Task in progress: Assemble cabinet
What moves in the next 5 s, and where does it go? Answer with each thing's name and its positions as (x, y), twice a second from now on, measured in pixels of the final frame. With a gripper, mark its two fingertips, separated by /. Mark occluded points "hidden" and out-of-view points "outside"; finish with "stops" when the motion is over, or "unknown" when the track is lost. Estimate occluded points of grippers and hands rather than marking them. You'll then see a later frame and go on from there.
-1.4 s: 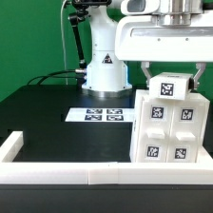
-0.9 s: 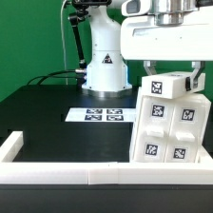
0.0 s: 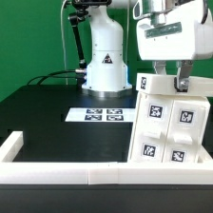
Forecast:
white cabinet top block: (176, 85) (164, 90) (163, 90) (163, 90) (163, 90) (163, 90) (163, 90) (163, 90) (163, 90) (166, 90) (171, 90)
white cabinet body with doors: (168, 130) (163, 132) (163, 132) (163, 132) (163, 132) (163, 132) (163, 132) (163, 132) (162, 132) (164, 132) (167, 131)
gripper: (164, 85)/(179, 88) (161, 83)/(184, 85) (161, 74)/(189, 73) (154, 75)/(200, 75) (153, 76)/(202, 73) (154, 78)/(191, 73) (161, 82)/(181, 76) (162, 92)/(171, 84) (162, 91)/(169, 86) (158, 90)/(176, 86) (154, 89)/(183, 87)

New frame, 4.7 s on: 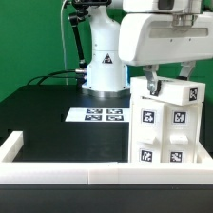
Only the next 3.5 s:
white cabinet top block: (168, 90) (173, 90) (170, 90) (168, 90) (170, 90) (171, 90) stops
white cabinet body with doors: (165, 131) (168, 131) stops
gripper: (156, 90)/(179, 86) (154, 88)/(185, 87) (153, 87)/(186, 88) (154, 87)/(184, 90) (156, 87)/(182, 90) (161, 87)/(174, 91) (167, 86)/(168, 91) (170, 84)/(169, 89)

